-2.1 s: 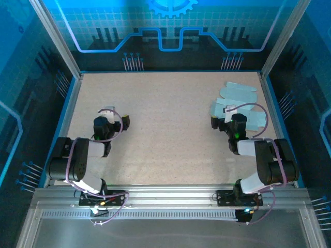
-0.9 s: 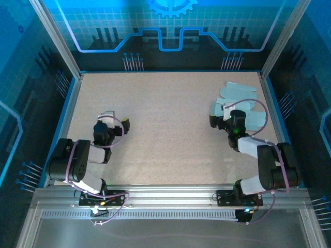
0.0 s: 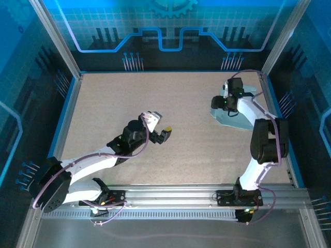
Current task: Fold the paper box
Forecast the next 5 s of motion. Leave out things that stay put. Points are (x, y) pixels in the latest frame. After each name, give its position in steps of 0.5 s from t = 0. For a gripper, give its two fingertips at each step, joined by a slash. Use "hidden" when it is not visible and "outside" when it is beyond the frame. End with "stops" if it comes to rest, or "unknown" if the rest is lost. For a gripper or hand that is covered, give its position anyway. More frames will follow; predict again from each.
light blue paper box blank: (238, 106) (238, 106) (238, 106) (223, 107) (196, 109) (174, 111) (170, 113) (169, 114) (167, 123) (165, 131) (166, 131)
robot's left gripper: (153, 116)/(169, 127) (153, 122)/(168, 133) (152, 122)/(167, 133) (152, 123)/(167, 134) (139, 120)/(156, 123) (128, 125)/(145, 122) (152, 112)/(168, 111) (165, 116)/(175, 114) (162, 130)/(170, 127) (161, 138)/(168, 133) (162, 138)/(170, 132)
robot's right gripper: (214, 105)/(227, 107) (206, 103)/(214, 101) (210, 106)/(215, 105) (211, 108)/(212, 108) (196, 117)/(196, 117) (178, 137)/(179, 131) (181, 132)/(197, 122) (197, 130)/(213, 130) (196, 130)/(208, 134) (190, 128)/(198, 132) (188, 131)/(194, 133)

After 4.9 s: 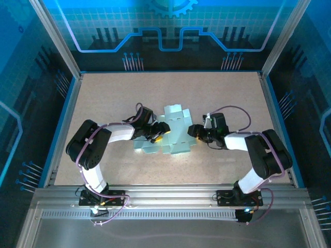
robot's left gripper: (162, 138)/(169, 132) (163, 137)/(170, 131) (162, 138)/(171, 132) (152, 140)/(164, 132) (151, 140)/(163, 132) (154, 139)/(165, 134) (154, 138)/(164, 134) (154, 138)/(165, 134) (154, 138)/(165, 134) (153, 137)/(164, 132) (160, 106)/(175, 101)
robot's right gripper: (188, 131)/(195, 134) (188, 127)/(191, 128) (189, 128)/(189, 128) (187, 129)/(187, 129) (188, 132)/(189, 132) (185, 129)/(195, 127) (191, 124)/(198, 123) (192, 129)/(198, 129) (193, 132)/(196, 131) (193, 130)/(193, 130) (190, 125)/(190, 125)

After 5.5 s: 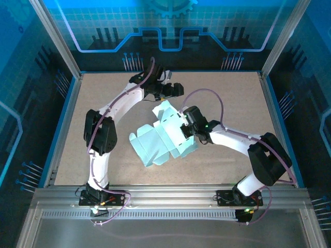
light blue paper box blank: (164, 135) (164, 135) (164, 135) (165, 135) (165, 135) (165, 134) (166, 134) (166, 135) (168, 134) (171, 133) (174, 134)
robot's left gripper: (168, 97)/(181, 94) (172, 103)/(183, 101) (173, 112)/(182, 110) (174, 113)/(182, 110) (177, 113)/(182, 110) (178, 112)/(181, 111) (178, 113)/(182, 111) (175, 115)/(185, 109) (162, 110)/(178, 107) (154, 118)/(169, 115) (147, 118)/(161, 113)
robot's right gripper: (186, 125)/(186, 125) (186, 125)/(186, 125) (186, 125)/(186, 125) (187, 125)/(187, 125) (187, 125)/(187, 124) (187, 124)/(187, 123) (187, 124)/(188, 124) (188, 125)/(188, 125) (191, 125)/(191, 125) (195, 127)/(195, 126) (194, 124)/(194, 123)

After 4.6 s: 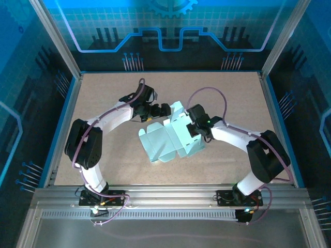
robot's left gripper: (153, 117)/(168, 113) (146, 118)/(160, 112) (147, 118)/(161, 112) (150, 133)/(164, 127) (152, 141)/(166, 135) (152, 141)/(166, 135) (152, 141)/(166, 135) (152, 141)/(166, 135) (152, 141)/(166, 135) (151, 141)/(165, 135) (153, 140)/(163, 134)

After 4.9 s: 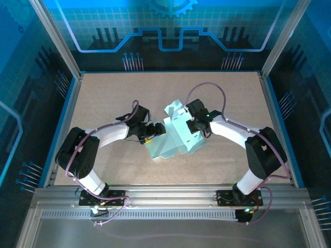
light blue paper box blank: (174, 132) (175, 131) (173, 130) (170, 131) (169, 131) (167, 132) (166, 132) (166, 129) (165, 122) (164, 123) (164, 125)
robot's left gripper: (152, 139)/(164, 133) (155, 141)/(161, 138) (154, 141)/(162, 136) (145, 140)/(154, 132) (135, 135)/(144, 126) (129, 130)/(138, 121) (130, 121)/(140, 112) (130, 116)/(141, 108) (128, 115)/(139, 106) (125, 114)/(135, 104) (125, 108)/(135, 99)
robot's right gripper: (195, 123)/(195, 123) (193, 121)/(194, 120) (187, 119)/(188, 119) (185, 117)/(185, 116) (183, 116)/(183, 116) (180, 118)/(180, 118) (178, 118)/(178, 118) (174, 109)/(174, 109) (170, 103)/(170, 103) (169, 106)/(169, 105) (170, 108)/(170, 108)

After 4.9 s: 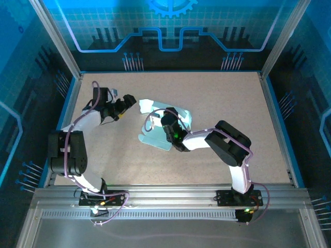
light blue paper box blank: (164, 125) (164, 126) (164, 127) (164, 128) (164, 129) (164, 129) (163, 130) (163, 131) (162, 132) (162, 130) (163, 128)
robot's left gripper: (125, 112)/(135, 102) (129, 101)/(136, 95) (137, 106)/(143, 101) (143, 109)/(147, 106) (142, 115)/(147, 111) (143, 119)/(149, 115) (144, 120)/(150, 116) (144, 120)/(151, 116) (144, 121)/(151, 118) (144, 122)/(151, 118) (142, 115)/(149, 113)

